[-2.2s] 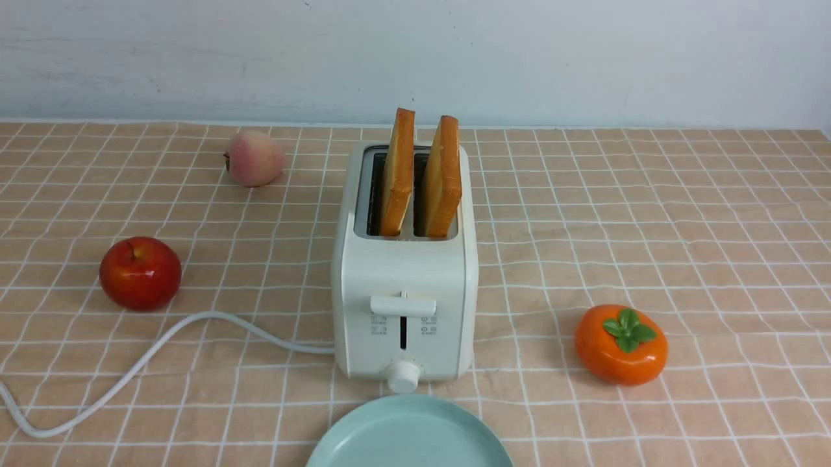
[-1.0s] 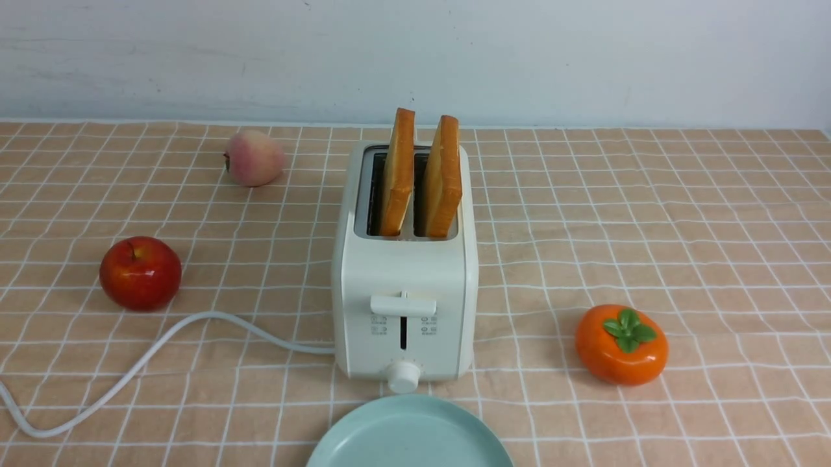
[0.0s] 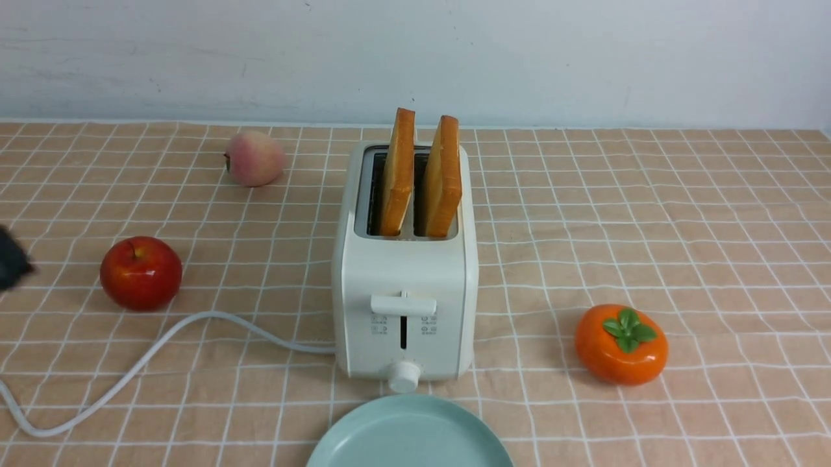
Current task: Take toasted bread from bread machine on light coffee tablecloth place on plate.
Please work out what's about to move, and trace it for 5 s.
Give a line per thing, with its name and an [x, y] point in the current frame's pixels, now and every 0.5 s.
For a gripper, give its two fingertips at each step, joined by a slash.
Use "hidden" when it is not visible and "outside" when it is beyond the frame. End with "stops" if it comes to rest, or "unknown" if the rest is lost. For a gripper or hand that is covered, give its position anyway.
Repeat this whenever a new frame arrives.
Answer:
toasted bread slice: [397, 173] [397, 173] [397, 173] [392, 168] [358, 171] [293, 289] [418, 429] [440, 454] [437, 457] stops
robot's left gripper: [16, 250]/[16, 250] [254, 275]/[254, 275] [345, 169]/[376, 170] [363, 167]/[426, 168] [348, 70]/[358, 70] [261, 259]/[272, 259] [405, 453]/[414, 451] [386, 456]/[419, 460] [193, 418]/[204, 418] outside outside
robot's right gripper: outside [828, 454]/[830, 454] [827, 446]/[829, 446] [826, 445]/[830, 445] [826, 445]/[830, 445] [825, 429]/[830, 429] [824, 414]/[830, 414] [818, 408]/[827, 409] [759, 263]/[768, 265] [494, 177]/[526, 182] [416, 178]/[463, 188]

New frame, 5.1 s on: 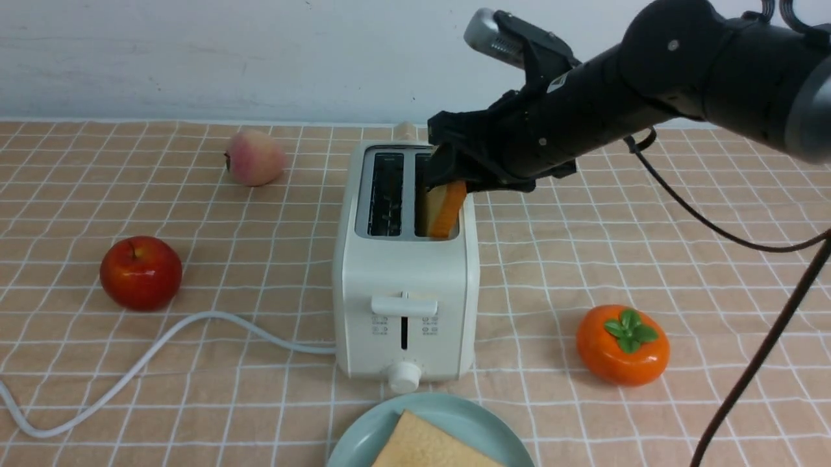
toasted bread slice: [445, 180] [552, 150] [531, 264] [448, 436] [453, 452] [454, 459] stops
robot's right gripper: [428, 175]/[458, 181] [593, 24]/[602, 25] [559, 364]/[566, 363] [460, 416]/[469, 420] [458, 449]/[487, 457] [566, 359]/[604, 358] [822, 154]/[822, 154] outside outside stops

